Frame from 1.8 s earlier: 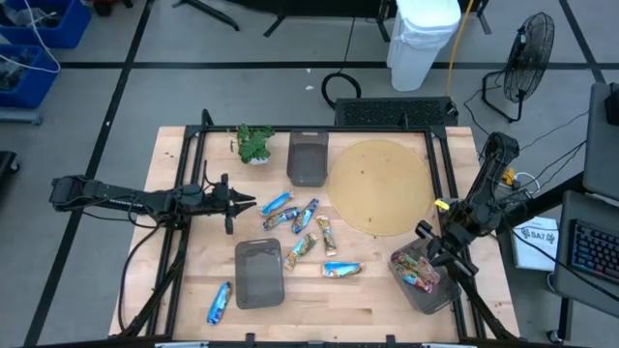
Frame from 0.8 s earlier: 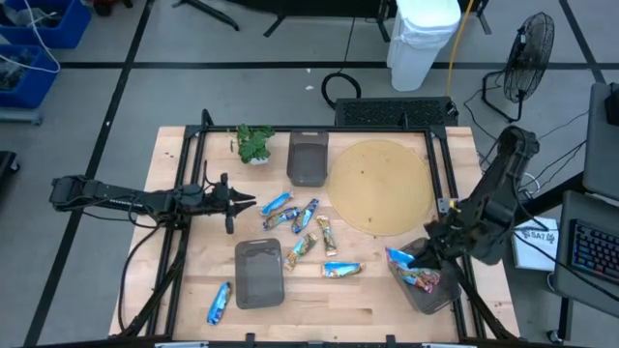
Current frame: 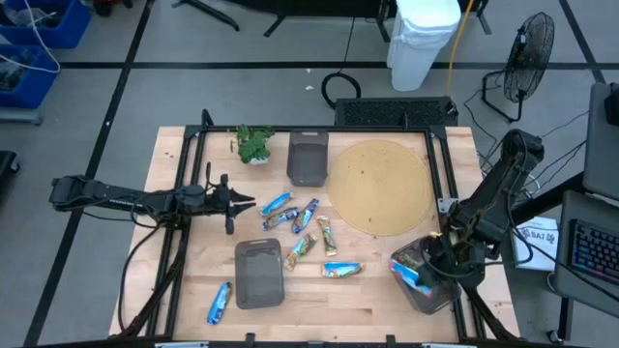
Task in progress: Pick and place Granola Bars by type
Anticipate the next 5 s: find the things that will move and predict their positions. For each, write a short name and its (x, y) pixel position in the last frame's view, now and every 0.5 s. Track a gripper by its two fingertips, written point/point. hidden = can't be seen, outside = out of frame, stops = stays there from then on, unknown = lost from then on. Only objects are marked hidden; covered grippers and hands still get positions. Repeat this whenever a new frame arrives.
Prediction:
robot's right gripper: (419, 284)/(419, 284) (423, 289)/(423, 289) (421, 285)/(421, 285) (420, 285)/(420, 285) (415, 288)/(416, 288) (410, 284)/(414, 280) (408, 255)/(406, 248) (406, 237)/(405, 230) (408, 236)/(405, 228) (410, 227)/(408, 219) (402, 221)/(400, 214)

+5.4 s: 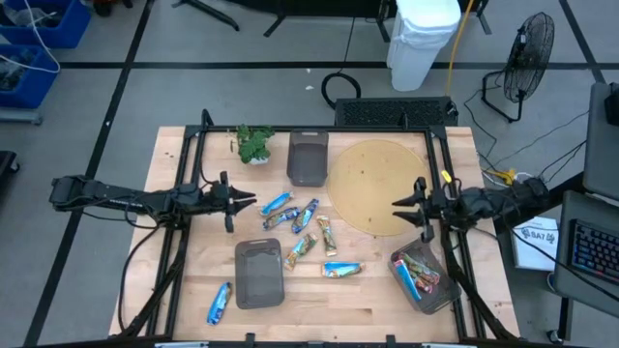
robot's left gripper: (256, 195)/(257, 200) (256, 196)/(257, 200) (256, 196)/(257, 201) (256, 195)/(257, 199) (254, 179)/(256, 185) (263, 173)/(270, 186) (276, 176)/(282, 190) (275, 185)/(280, 198) (275, 193)/(280, 205) (277, 196)/(280, 202) (278, 198)/(278, 198)
robot's right gripper: (396, 210)/(395, 202) (393, 195)/(393, 188) (389, 191)/(390, 184) stops

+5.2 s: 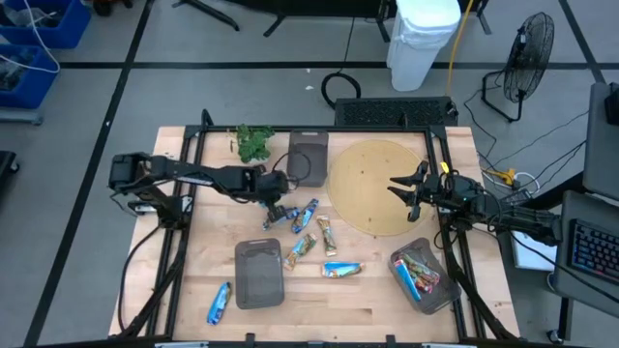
blue granola bar: (276, 197) (289, 171) (296, 141) (298, 127) (306, 136) (307, 145) (308, 153) (309, 161) stops
robot's left gripper: (279, 194)/(279, 194) (291, 168)/(291, 168) (302, 134)/(302, 134) (301, 123)/(301, 123) (309, 135)/(309, 135) (311, 147)/(311, 147) (310, 150)/(311, 151) (310, 149)/(313, 153) (298, 173)/(298, 175) (279, 201)/(279, 202) (281, 214)/(281, 216)

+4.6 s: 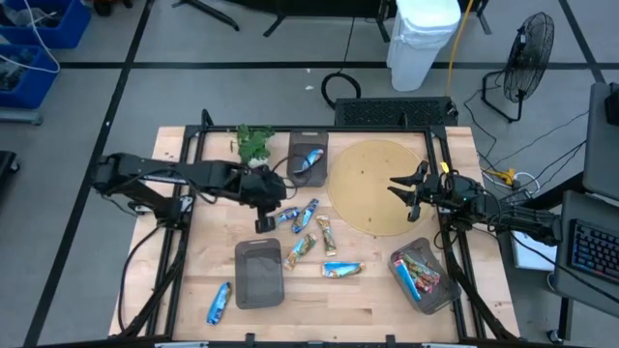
green and tan granola bar: (301, 250) (301, 250) (301, 250) (301, 250) (301, 250) (301, 250) (301, 250) (301, 250) (301, 248) (305, 234) (310, 216)
robot's left gripper: (279, 203)/(279, 204) (281, 217)/(281, 220) (280, 213)/(281, 220) (285, 217)/(287, 228) (295, 232)/(297, 242) (297, 244)/(299, 253) (297, 248)/(299, 258) (298, 245)/(300, 253) (299, 246)/(299, 246) (303, 243)/(303, 243) (313, 215)/(313, 215)

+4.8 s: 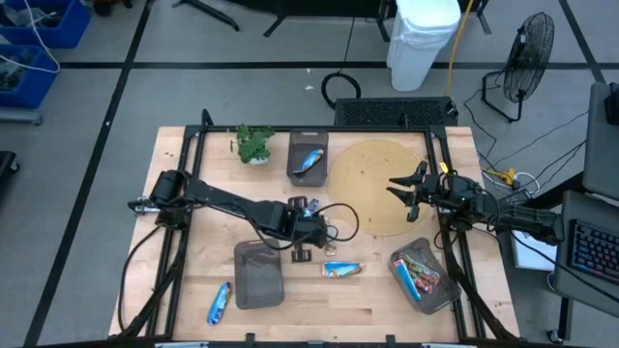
green and tan granola bar: (309, 223) (313, 206) (301, 196) (284, 201) (268, 217) (260, 166) (229, 128) hidden hidden (281, 179) (299, 159)
robot's left gripper: (310, 227)/(310, 227) (311, 204)/(311, 204) (303, 200)/(303, 200) (287, 200)/(287, 200) (267, 222)/(267, 222) (263, 169)/(263, 169) (237, 129)/(237, 129) (236, 154)/(236, 154) (247, 193)/(247, 193) (283, 177)/(283, 177) (302, 156)/(302, 156)

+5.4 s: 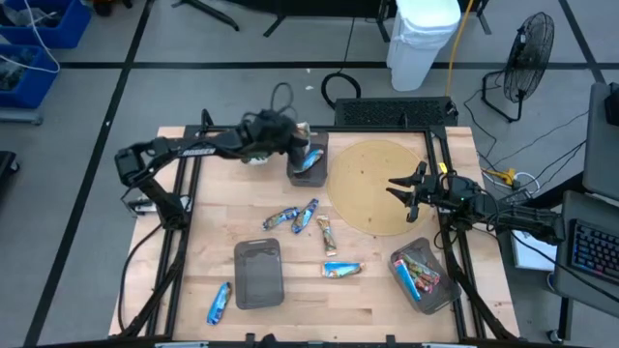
green and tan granola bar: (302, 144) (305, 151) (309, 158) (312, 164) stops
robot's left gripper: (306, 143)/(306, 143) (310, 157)/(310, 157) (311, 158)/(311, 158) (310, 157)/(313, 161) (311, 142)/(316, 150) (310, 192)/(308, 202) (294, 213)/(293, 220) (263, 204)/(262, 211) (254, 201)/(254, 207) stops

